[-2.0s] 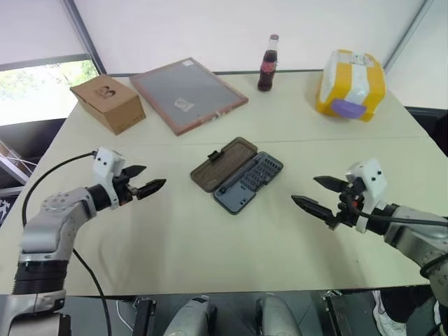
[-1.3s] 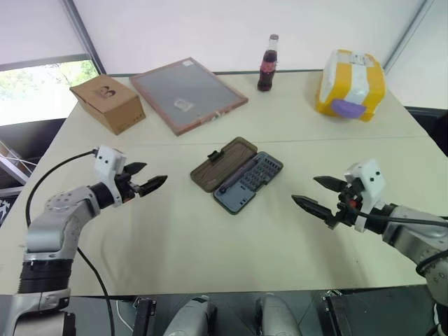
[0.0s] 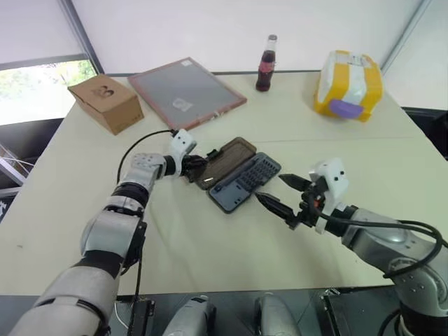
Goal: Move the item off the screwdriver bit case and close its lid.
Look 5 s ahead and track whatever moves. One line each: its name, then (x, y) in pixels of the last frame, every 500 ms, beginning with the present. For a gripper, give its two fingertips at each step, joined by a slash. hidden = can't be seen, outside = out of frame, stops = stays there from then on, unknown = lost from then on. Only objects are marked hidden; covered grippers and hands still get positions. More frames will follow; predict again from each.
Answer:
screwdriver bit case with translucent brown lid: (235, 175) (230, 202) (231, 210) (231, 219) (231, 225) (231, 225) (231, 225) (231, 225) (229, 225) (226, 225) (220, 230)
left gripper: (209, 166)/(206, 160) (211, 174)/(209, 171) (216, 178)/(214, 175) (218, 184)/(215, 182) (219, 189)/(217, 186) (214, 211)/(213, 207) (209, 233)/(209, 228) (203, 245)/(203, 242) (204, 250)/(203, 247) (206, 253)/(205, 250) (208, 247)/(207, 244)
right gripper: (255, 192)/(278, 176) (286, 220)/(306, 196) (284, 222)/(302, 197) (280, 222)/(298, 197) (279, 221)/(296, 197) (271, 199)/(290, 177) (262, 178)/(283, 158) (250, 201)/(265, 180) (250, 200)/(260, 184) (252, 193)/(257, 184) (253, 192)/(254, 188)

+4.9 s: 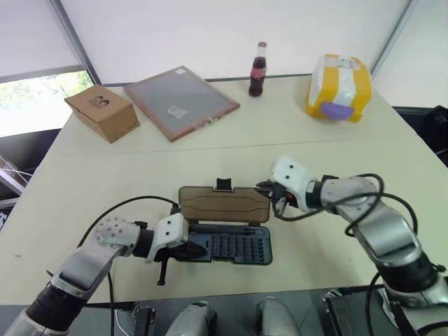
screwdriver bit case with translucent brown lid: (224, 225) (205, 248) (197, 258) (197, 258) (197, 258) (196, 256) (195, 246) (213, 220) (223, 207) (221, 207) (219, 208)
left gripper: (208, 254)/(206, 251) (209, 217)/(208, 213) (198, 219)/(198, 216) (179, 250)/(177, 247) (167, 270)/(166, 267) (165, 272)/(164, 269) (169, 268)/(168, 264) (175, 255)/(174, 252) (181, 243)/(179, 240) (186, 237)/(185, 234) (191, 231)/(190, 228)
right gripper: (255, 189)/(256, 184) (244, 205)/(245, 202) (244, 200)/(245, 198) (244, 194)/(247, 188) (234, 208)/(245, 184) (226, 220)/(236, 201) (232, 216)/(235, 209) (247, 196)/(248, 191) (252, 181)/(253, 177) (249, 179)/(250, 175) (246, 176)/(246, 173)

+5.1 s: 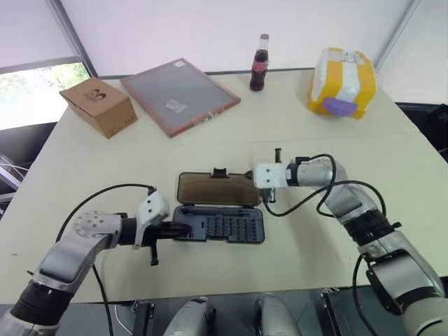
screwdriver bit case with translucent brown lid: (218, 208) (217, 209) (216, 210) (216, 210) (216, 210) (216, 208) (216, 209) (217, 210) (223, 211) (226, 216) (229, 221)
left gripper: (192, 230)/(191, 227) (187, 227)/(187, 225) (185, 227)/(184, 224) (186, 230)/(185, 228) (189, 237)/(187, 234) (191, 221)/(189, 218) (182, 163)/(180, 161) (191, 184)/(189, 181) (199, 185)/(197, 182) (212, 186)/(210, 183) (225, 187)/(224, 184)
right gripper: (245, 176)/(246, 173) (237, 176)/(242, 159) (231, 180)/(238, 159) (229, 183)/(232, 175) (229, 178)/(229, 175) (230, 174)/(231, 171) (231, 173)/(231, 171) (234, 171)/(237, 161) (262, 162)/(270, 118) (249, 198)/(253, 168) (237, 234)/(237, 218)

